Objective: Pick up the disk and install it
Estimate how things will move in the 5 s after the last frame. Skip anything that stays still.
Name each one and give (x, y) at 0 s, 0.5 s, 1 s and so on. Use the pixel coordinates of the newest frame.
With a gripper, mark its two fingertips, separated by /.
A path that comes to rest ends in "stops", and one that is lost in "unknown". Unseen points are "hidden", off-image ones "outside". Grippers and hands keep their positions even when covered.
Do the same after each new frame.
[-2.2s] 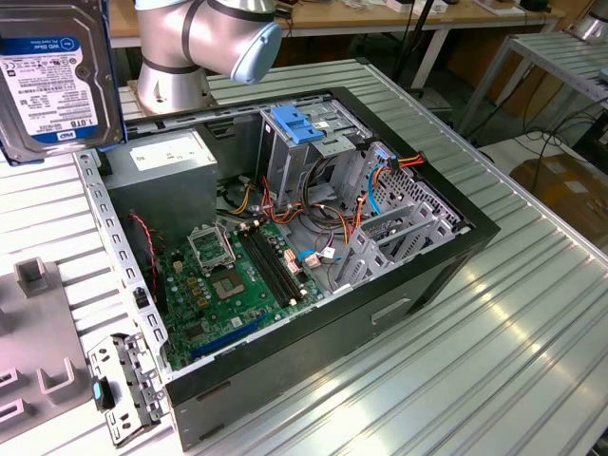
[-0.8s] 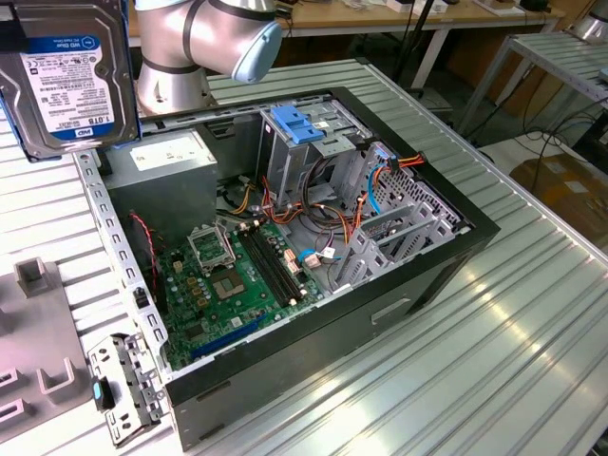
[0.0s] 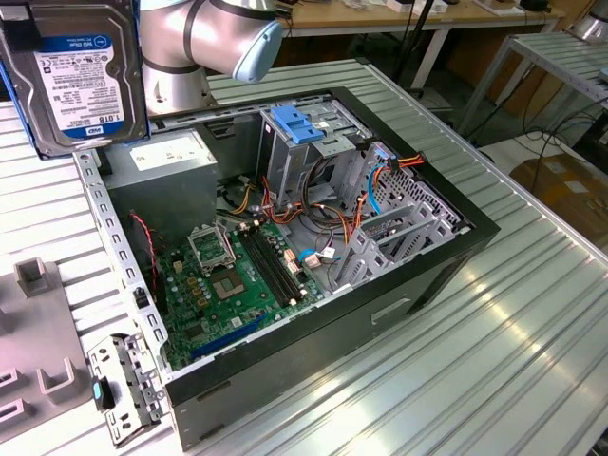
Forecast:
hard disk in blue caddy: (80, 78) (85, 77) (92, 76) (99, 77) (108, 78) (118, 78) (127, 77) (136, 76) (140, 76) stops
gripper: (24, 37)/(30, 54) (32, 37)/(38, 53) (41, 36)/(48, 52) (50, 38)/(57, 54) (59, 40)/(66, 56) (69, 39)/(77, 55) (83, 39)/(91, 54) (90, 38)/(99, 54) (96, 38)/(105, 53) stops

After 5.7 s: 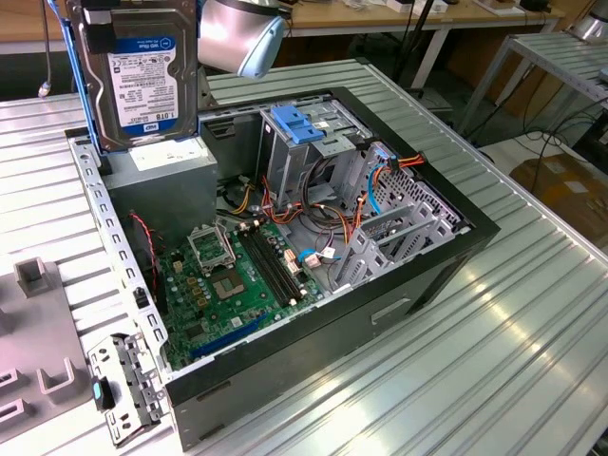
hard disk in blue caddy: (142, 76) (147, 77) (152, 78) (157, 80) (170, 79) (186, 77) (195, 76) (202, 76) (209, 75) stops
gripper: (97, 38)/(106, 53) (99, 41)/(108, 56) (102, 44)/(111, 60) (113, 43)/(122, 59) (127, 42)/(137, 57) (145, 41)/(155, 56) (158, 40)/(169, 54) (170, 39)/(181, 53) (175, 39)/(187, 53) stops

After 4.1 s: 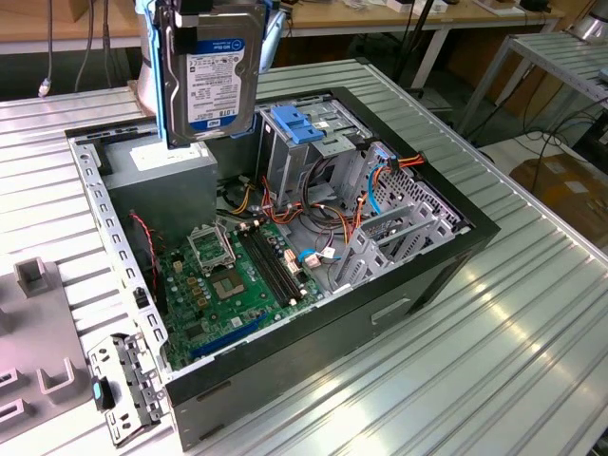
hard disk in blue caddy: (211, 75) (211, 75) (211, 76) (212, 77) (215, 79) (216, 81) (217, 82) (218, 84) (220, 86) stops
gripper: (175, 39)/(187, 53) (176, 39)/(187, 53) (176, 39)/(187, 53) (177, 40)/(189, 55) (179, 43)/(191, 58) (181, 45)/(192, 59) (182, 46)/(194, 61) (183, 48)/(195, 62) (184, 49)/(196, 63) stops

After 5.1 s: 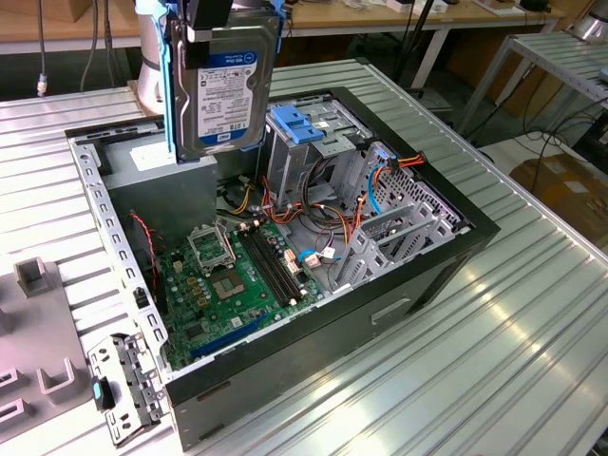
hard disk in blue caddy: (222, 89) (224, 91) (225, 93) (228, 96) (233, 102) (237, 107) (240, 111) (241, 112) (242, 113) (242, 114) (246, 118)
gripper: (187, 52)/(199, 67) (188, 54)/(200, 69) (190, 56)/(202, 72) (192, 59)/(204, 74) (199, 67)/(212, 84) (203, 73)/(217, 90) (205, 75)/(219, 92) (205, 75)/(219, 92) (206, 76)/(219, 93) (207, 78)/(221, 95) (211, 82)/(225, 100)

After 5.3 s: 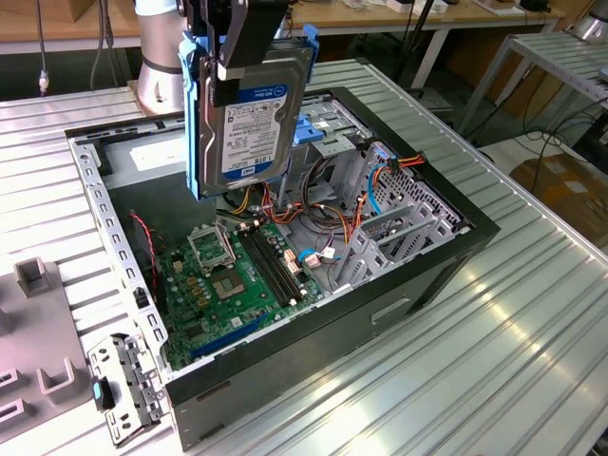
hard disk in blue caddy: (248, 121) (255, 122) (267, 121) (282, 119) (290, 117) (294, 117) (297, 121) (302, 127) (308, 132) (316, 135) (329, 133)
gripper: (214, 86)/(228, 104) (220, 88)/(234, 106) (234, 87)/(249, 104) (254, 84)/(269, 101) (265, 82)/(280, 99) (266, 83)/(282, 100) (269, 87)/(285, 104) (274, 91)/(290, 109) (281, 99)/(297, 117) (291, 101)/(308, 119) (308, 99)/(325, 116)

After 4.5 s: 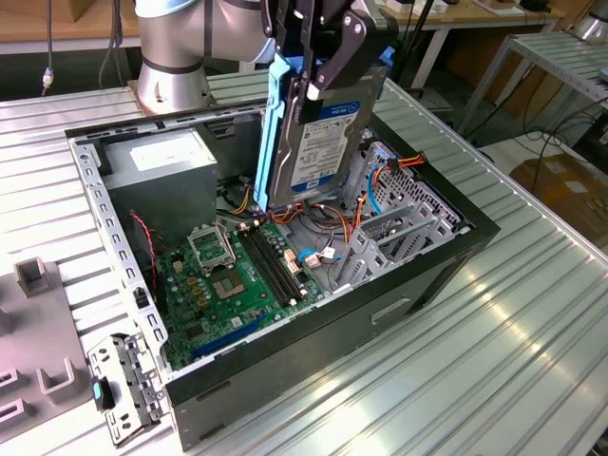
hard disk in blue caddy: (316, 135) (329, 133) (338, 131) (346, 130) (353, 133) (361, 137) (368, 141) (375, 143) (385, 151) (401, 153) (410, 154)
gripper: (291, 101)/(308, 119) (308, 99)/(325, 116) (320, 97)/(338, 114) (325, 99)/(343, 116) (332, 104)/(350, 122) (337, 109)/(356, 126) (347, 108)/(366, 126) (356, 108)/(375, 125) (367, 118)/(387, 136) (382, 120)/(401, 137) (401, 124)/(420, 140)

